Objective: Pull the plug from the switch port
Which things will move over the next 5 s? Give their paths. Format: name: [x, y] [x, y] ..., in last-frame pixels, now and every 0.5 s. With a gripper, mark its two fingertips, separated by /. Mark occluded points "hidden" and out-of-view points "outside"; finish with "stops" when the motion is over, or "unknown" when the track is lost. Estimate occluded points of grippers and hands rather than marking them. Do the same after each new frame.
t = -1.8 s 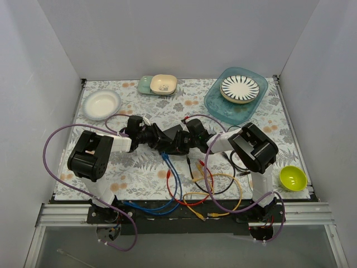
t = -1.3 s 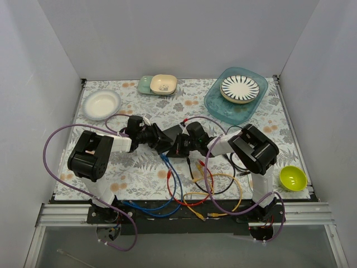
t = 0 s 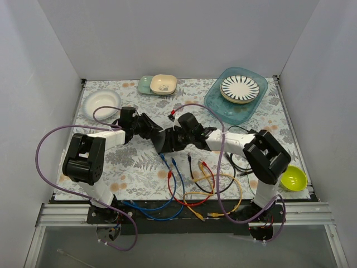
robot's left gripper: [159, 132]/[162, 128] [159, 135]/[162, 131] [160, 138]/[163, 134] [161, 138]/[163, 135] [161, 139]/[163, 135] [161, 141]/[164, 137] [162, 141]/[165, 138] [165, 147]/[168, 143] [156, 153]/[161, 151] [160, 160]/[164, 158] [157, 161]/[162, 160]
robot's right gripper: [162, 151]/[167, 150] [161, 157]/[166, 156] [161, 154]/[165, 155] [161, 153]/[164, 154] [160, 153]/[161, 153] [160, 154]/[161, 154] [167, 162]/[167, 162] stops

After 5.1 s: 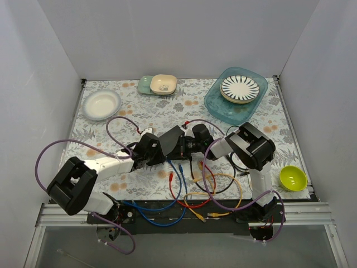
blue ethernet cable: [164, 194] [165, 197] [170, 194] [171, 193] [171, 193] [171, 193] [171, 193] [171, 193] [171, 193] [186, 185] [202, 172]
blue ethernet cable: [169, 205] [170, 207] [172, 208] [173, 208] [173, 208] [173, 208] [173, 208] [173, 208] [173, 208] [186, 204] [201, 200]
red ethernet cable: [193, 189] [193, 189] [193, 189] [194, 189] [194, 189] [194, 189] [194, 189] [194, 189] [197, 187] [222, 181] [245, 176]
yellow ethernet cable: [222, 193] [222, 193] [222, 193] [222, 193] [222, 193] [222, 193] [222, 193] [222, 193] [222, 192] [233, 190] [243, 188]
yellow ethernet cable: [200, 193] [200, 193] [202, 193] [203, 193] [203, 193] [203, 193] [203, 193] [203, 193] [204, 192] [221, 186] [239, 180]
black ethernet cable: [220, 173] [221, 173] [222, 172] [222, 172] [222, 172] [222, 172] [222, 172] [222, 172] [223, 172] [238, 167] [253, 163]
robot's left gripper: [159, 159]/[164, 158] [162, 153]/[167, 151] [153, 153]/[160, 150] [164, 155]/[176, 149] [224, 170]/[238, 172] [213, 183]/[226, 184] [162, 166]/[175, 161] [132, 168]/[147, 165] [126, 170]/[140, 166] stops
robot's right gripper: [168, 159]/[169, 159] [172, 165]/[172, 165] [192, 156]/[196, 156] [207, 137]/[222, 136] [229, 141]/[243, 141] [231, 150]/[243, 149] [204, 170]/[210, 168] [171, 197]/[178, 191] [167, 190]/[169, 189] [199, 172]/[199, 172] [234, 148]/[234, 148]

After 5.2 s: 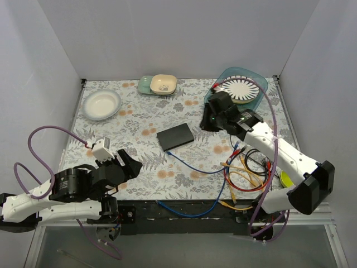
black network switch: [175, 137] [175, 137] [175, 137] [175, 137] [175, 137] [175, 137] [175, 137] [174, 139] [168, 147] [167, 153] [166, 155]
blue ethernet cable: [205, 166] [209, 167] [237, 158] [225, 160] [221, 161] [223, 159] [227, 156] stops
blue ethernet cable: [204, 199] [204, 199] [212, 195] [216, 196] stops
red ethernet cable: [247, 175] [247, 175] [255, 177] stops
yellow ethernet cable: [242, 179] [242, 179] [249, 178] stops
black ethernet cable: [255, 163] [255, 163] [260, 169] stops
robot's left gripper: [127, 167]/[141, 163] [131, 167]/[145, 162] [131, 168]/[145, 163] [135, 167]/[150, 162] [147, 149]/[157, 140] [144, 156]/[151, 146] [147, 158]/[154, 148] [156, 149]/[161, 142] [152, 152]/[156, 146] [149, 161]/[152, 156] [143, 153]/[153, 142]
robot's right gripper: [200, 126]/[203, 127] [178, 173]/[179, 173] [224, 158]/[224, 158] [199, 132]/[201, 132] [200, 127]/[201, 127] [193, 160]/[193, 160] [204, 132]/[204, 132] [189, 129]/[189, 129] [185, 146]/[185, 146] [184, 161]/[184, 161] [194, 156]/[198, 155]

